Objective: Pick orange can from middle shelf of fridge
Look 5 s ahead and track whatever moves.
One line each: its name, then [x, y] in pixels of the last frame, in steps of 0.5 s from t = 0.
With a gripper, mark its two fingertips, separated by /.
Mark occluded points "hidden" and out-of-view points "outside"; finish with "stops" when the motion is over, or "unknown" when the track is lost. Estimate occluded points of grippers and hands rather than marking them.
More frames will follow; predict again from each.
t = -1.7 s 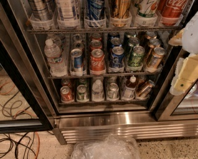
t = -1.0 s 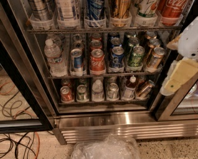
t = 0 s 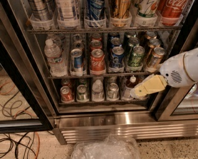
robot gripper: [131, 93]/[157, 67] [128, 91]/[157, 69] [125, 89]/[157, 71] [123, 86]/[157, 72] [122, 83]/[158, 70] [122, 79]/[158, 68] [123, 78]/[161, 67] [125, 77]/[163, 67] [123, 76]/[162, 66] [129, 72]/[157, 66] [133, 69]/[157, 65]

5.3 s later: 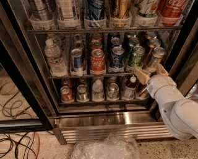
robot gripper: [135, 68]/[159, 65] [138, 67]/[163, 65] [140, 66]/[163, 65] [141, 65]/[163, 64] [142, 64]/[164, 62] [143, 63]/[165, 61] [143, 61]/[165, 59] [144, 60]/[165, 58] [144, 59]/[166, 58] [146, 59]/[165, 58] [146, 59]/[165, 58]

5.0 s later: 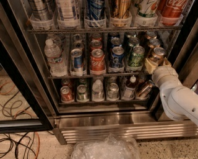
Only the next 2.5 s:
orange can: [156, 58] [156, 55] [153, 54] [147, 62] [147, 71] [151, 72]
robot gripper: [146, 59]/[165, 58] [146, 56]/[165, 55] [143, 55]/[162, 52] [138, 63]/[156, 59] [139, 73]/[157, 67] [142, 75]/[161, 68]

